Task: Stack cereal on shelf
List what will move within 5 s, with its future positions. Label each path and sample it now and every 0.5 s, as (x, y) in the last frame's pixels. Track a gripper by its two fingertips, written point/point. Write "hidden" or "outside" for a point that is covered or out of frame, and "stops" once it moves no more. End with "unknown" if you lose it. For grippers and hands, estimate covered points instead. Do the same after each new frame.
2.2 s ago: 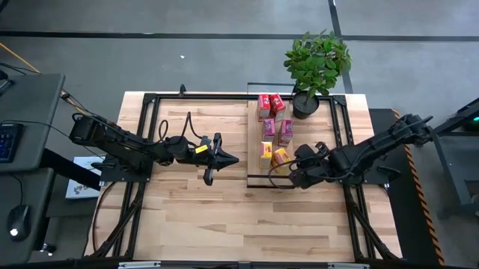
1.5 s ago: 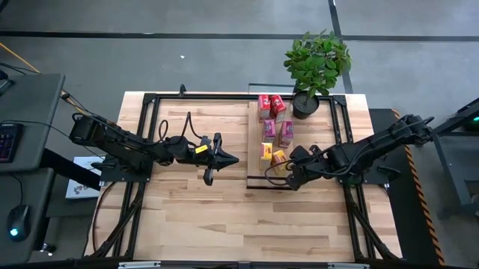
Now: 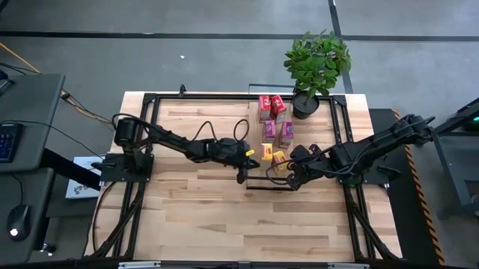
robot's right gripper: (290, 167)/(290, 167) (287, 167)/(287, 167) (289, 156)/(289, 156) (284, 175)/(284, 175) (294, 226)/(294, 226) (289, 244)/(289, 244) (282, 209)/(282, 209) (277, 195)/(277, 195) (274, 188)/(274, 188) (271, 182)/(271, 182) (271, 179)/(271, 179)

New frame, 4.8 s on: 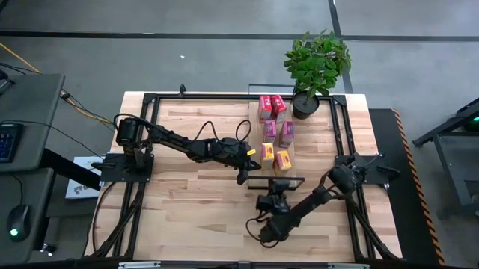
robot's left gripper: (260, 168)/(260, 168) (260, 168)/(260, 168) (261, 168)/(261, 168) (261, 167)/(261, 167) (261, 168)/(261, 168) (261, 168)/(261, 168) (258, 169)/(258, 169) (235, 150)/(235, 150) (206, 166)/(206, 166) (198, 164)/(198, 164) (195, 164)/(195, 164)
robot's right gripper: (270, 178)/(270, 178) (278, 196)/(278, 196) (291, 193)/(291, 193) (279, 180)/(279, 180) (283, 172)/(283, 172) (279, 169)/(279, 169) (288, 190)/(288, 190) (302, 203)/(302, 203) (312, 189)/(312, 189) (319, 167)/(319, 167) (319, 157)/(319, 157)

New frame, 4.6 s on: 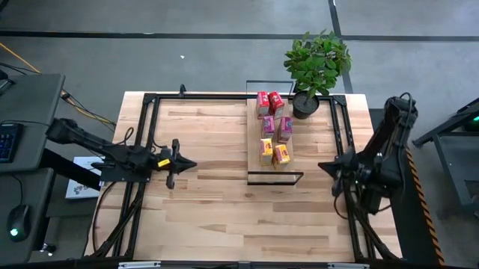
robot's left gripper: (197, 165)/(197, 165) (195, 164)/(195, 164) (195, 163)/(195, 163) (195, 163)/(195, 163) (195, 163)/(195, 163) (195, 163)/(195, 164) (190, 161)/(190, 161) (191, 164)/(191, 164) (190, 157)/(190, 158) stops
robot's right gripper: (319, 165)/(319, 165) (318, 160)/(318, 160) (299, 159)/(299, 159) (303, 157)/(303, 157) (303, 163)/(303, 163) stops

